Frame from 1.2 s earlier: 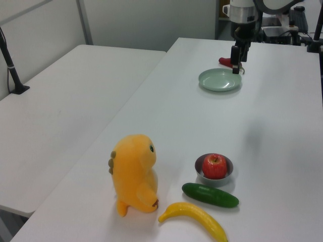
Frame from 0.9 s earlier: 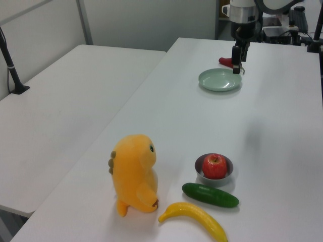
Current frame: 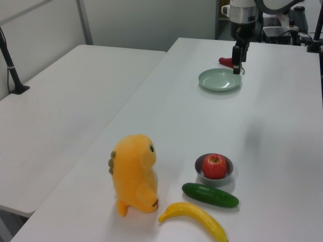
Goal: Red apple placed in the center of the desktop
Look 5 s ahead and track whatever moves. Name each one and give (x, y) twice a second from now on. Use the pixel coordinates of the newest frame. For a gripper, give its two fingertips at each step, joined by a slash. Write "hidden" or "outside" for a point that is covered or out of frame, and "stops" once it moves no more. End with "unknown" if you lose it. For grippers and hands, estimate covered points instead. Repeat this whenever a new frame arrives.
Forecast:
red apple: (215, 167) (215, 167) (215, 167) (215, 167) (215, 167) (215, 167) (214, 167) (213, 167) (209, 161) (199, 135) (197, 113)
gripper: (243, 63)/(237, 74) (243, 63)/(237, 74) (240, 75)/(235, 87) (235, 96)/(229, 110) (228, 125)/(221, 141) (221, 146)/(216, 165) (218, 153)/(213, 172) (217, 158)/(213, 172) (213, 152)/(209, 165) (202, 124)/(196, 135) (202, 104)/(195, 113)

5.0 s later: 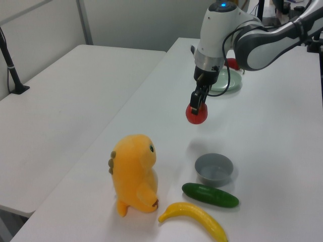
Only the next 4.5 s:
red apple: (196, 113) (205, 103) (211, 100) (214, 101) (214, 105) stops
gripper: (202, 104)/(195, 114) (211, 94)/(204, 103) (216, 91)/(210, 100) (218, 93)/(212, 102) (218, 96)/(212, 105) (220, 93)/(211, 106) (221, 80)/(211, 93) (236, 60)/(225, 69) (241, 61)/(231, 70) (240, 65)/(231, 74)

